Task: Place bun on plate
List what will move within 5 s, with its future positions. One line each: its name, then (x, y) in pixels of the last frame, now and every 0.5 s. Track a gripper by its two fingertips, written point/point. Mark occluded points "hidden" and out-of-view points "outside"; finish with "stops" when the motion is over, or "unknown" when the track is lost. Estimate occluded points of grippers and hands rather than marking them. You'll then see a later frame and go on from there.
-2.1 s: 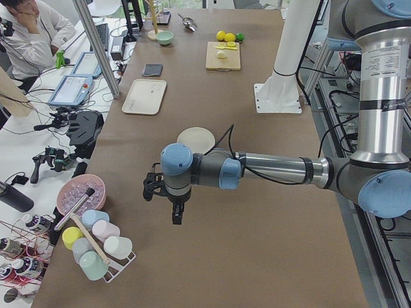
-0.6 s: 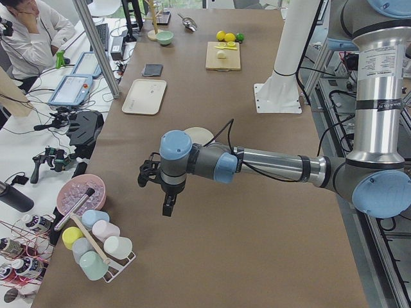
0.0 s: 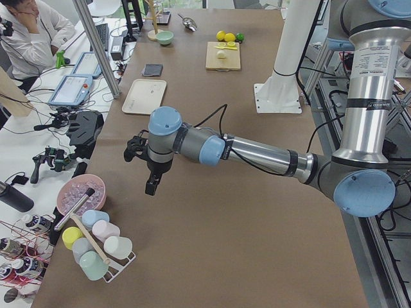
round cream plate: (196, 141) (196, 141) (196, 141) (196, 141) (196, 141) (196, 140) (196, 136) (201, 123) (206, 107) (210, 96) (210, 96)
robot's left gripper: (151, 193)/(161, 173) (145, 182)/(156, 163) (155, 166)/(164, 150) (172, 163)/(178, 147) (182, 165)/(187, 150) (187, 163)/(191, 151) (191, 156)/(191, 154) (190, 140)/(190, 139) (196, 114)/(196, 114) (209, 107)/(209, 107) (210, 107)/(210, 106)
robot's right gripper: outside (206, 1)/outside (203, 13)/(202, 8) (201, 26)/(201, 20) stops

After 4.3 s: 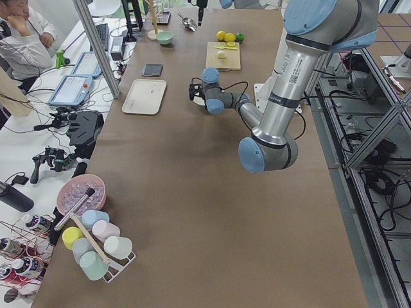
pale bun: (221, 55) (221, 55) (221, 55) (221, 55) (221, 55) (221, 55) (221, 55) (218, 58) (214, 64) (209, 70) (211, 82)
robot's left gripper: (205, 107)/(205, 107) (211, 107)/(211, 107) (203, 108)/(203, 100) (178, 122)/(181, 108) (153, 155)/(161, 139) (150, 170)/(159, 153) (149, 171)/(159, 154) (149, 172)/(159, 154) (150, 173)/(159, 156) (153, 179)/(161, 161) (155, 181)/(163, 163)
robot's right gripper: (200, 27)/(200, 22) (200, 28)/(200, 22) (203, 32)/(204, 27) (208, 41)/(210, 36) (215, 51)/(217, 45) (221, 57)/(222, 50) (221, 60)/(221, 55) (220, 57)/(220, 56) (214, 64)/(214, 63) (207, 76)/(208, 75) (207, 91)/(209, 87)

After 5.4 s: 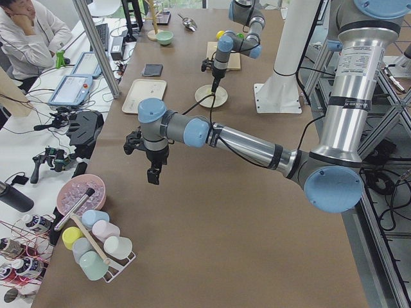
robot's left gripper: (156, 183)/(164, 165) (162, 193)/(168, 175) (178, 216)/(182, 194) (189, 227)/(196, 205) (191, 231)/(197, 208) (192, 232)/(194, 208) (191, 233)/(193, 210) (190, 233)/(192, 209) (187, 231)/(189, 208) (185, 228)/(188, 205) (184, 225)/(188, 202)
robot's right gripper: (213, 96)/(216, 88) (211, 93)/(215, 85) (203, 81)/(207, 73) (191, 61)/(194, 54) (184, 36)/(185, 29) (194, 14)/(194, 7) (212, 8)/(212, 2) stops

